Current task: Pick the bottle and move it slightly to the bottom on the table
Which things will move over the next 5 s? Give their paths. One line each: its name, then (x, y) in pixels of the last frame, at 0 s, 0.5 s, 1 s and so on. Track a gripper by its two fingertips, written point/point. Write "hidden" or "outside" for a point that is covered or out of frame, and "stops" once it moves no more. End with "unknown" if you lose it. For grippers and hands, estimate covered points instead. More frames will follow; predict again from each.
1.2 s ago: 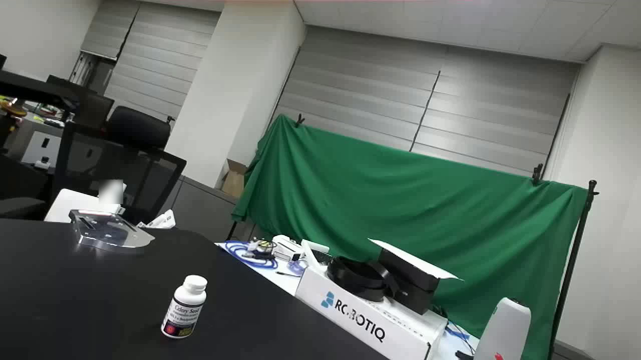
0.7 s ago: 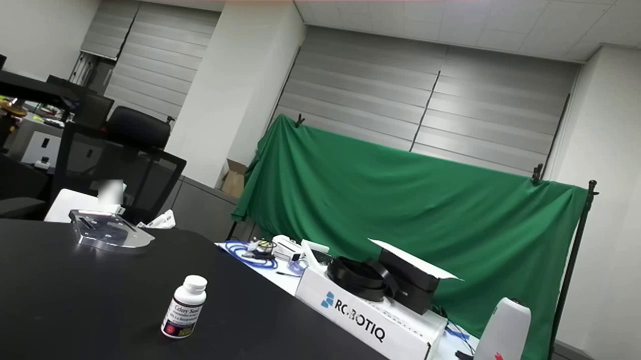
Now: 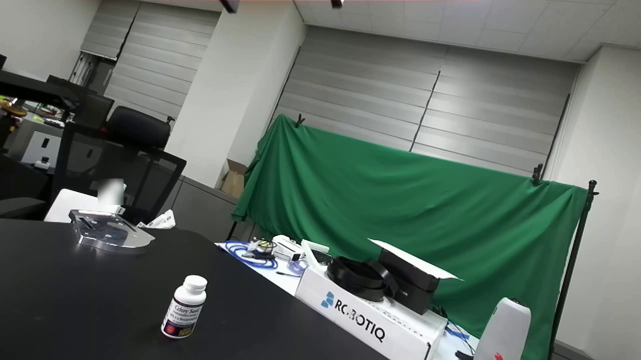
gripper: outside/(233, 5) (306, 123)/(245, 113) (272, 182)/(223, 173) (263, 196)/(217, 186) (264, 199)/(219, 190) (259, 222)/(217, 213) (234, 242)/(191, 232) (225, 263)/(181, 252) (224, 282)/(180, 269) (213, 291)/(178, 281) (204, 293)/(183, 287)

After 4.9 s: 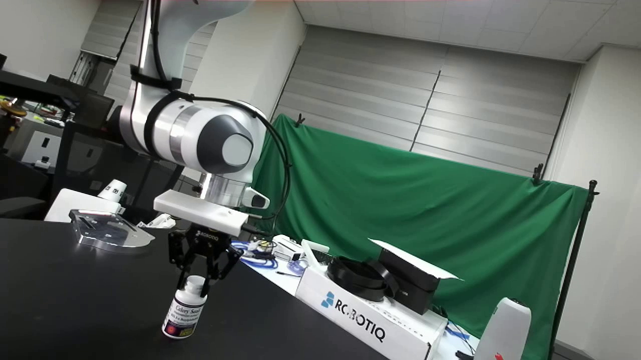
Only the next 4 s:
white pill bottle: (185, 308) (198, 295) (192, 271) (151, 272) (145, 281) (126, 307) (119, 319) (109, 337) (108, 338)
gripper: (203, 294)/(183, 287) (216, 281)/(196, 275) (213, 251)/(191, 246) (173, 248)/(149, 241) (168, 257)/(145, 249) (147, 286)/(124, 277) (142, 298)/(118, 288) (132, 313)/(107, 303) (140, 306)/(101, 290)

